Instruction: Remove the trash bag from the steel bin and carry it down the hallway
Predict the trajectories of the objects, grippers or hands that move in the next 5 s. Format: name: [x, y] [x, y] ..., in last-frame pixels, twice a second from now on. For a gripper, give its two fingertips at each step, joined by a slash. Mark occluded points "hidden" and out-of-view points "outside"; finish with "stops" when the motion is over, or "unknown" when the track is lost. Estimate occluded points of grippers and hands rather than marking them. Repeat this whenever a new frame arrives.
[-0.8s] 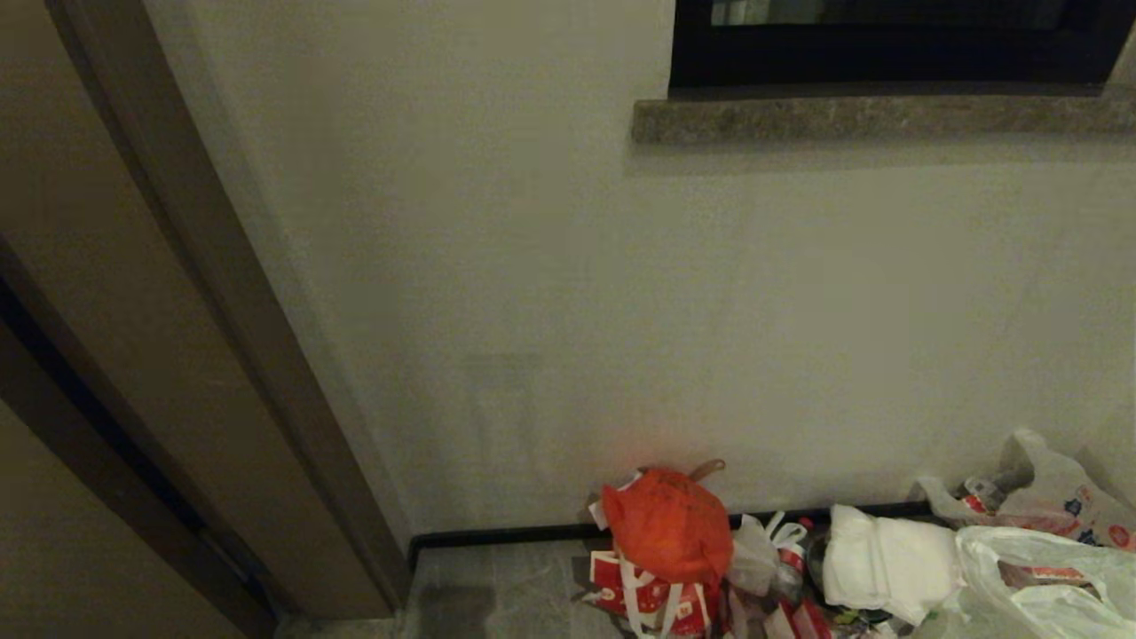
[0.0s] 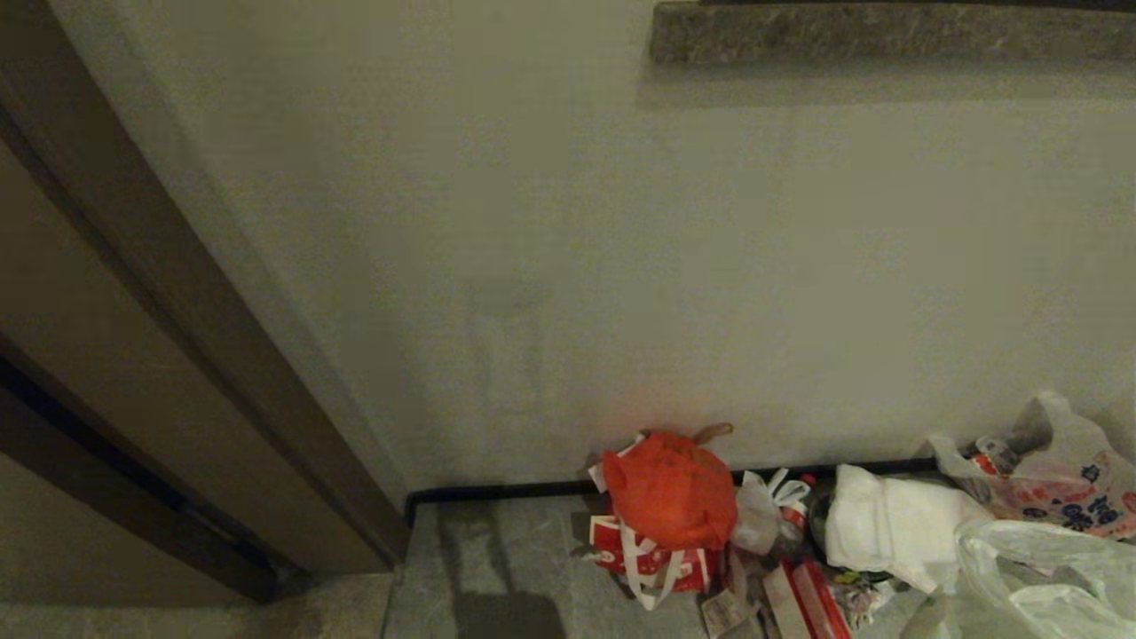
translucent white trash bag with green print: [1037, 593] [1035, 588] [1031, 584] [1038, 562] [962, 543] [880, 524] [794, 511] [717, 561] [701, 598] stops
robot's right gripper: outside outside outside outside outside [950, 521]/[952, 519] [810, 471]/[811, 470] [771, 498]/[809, 469] [870, 469]/[923, 448] [1110, 528]/[1113, 528] outside

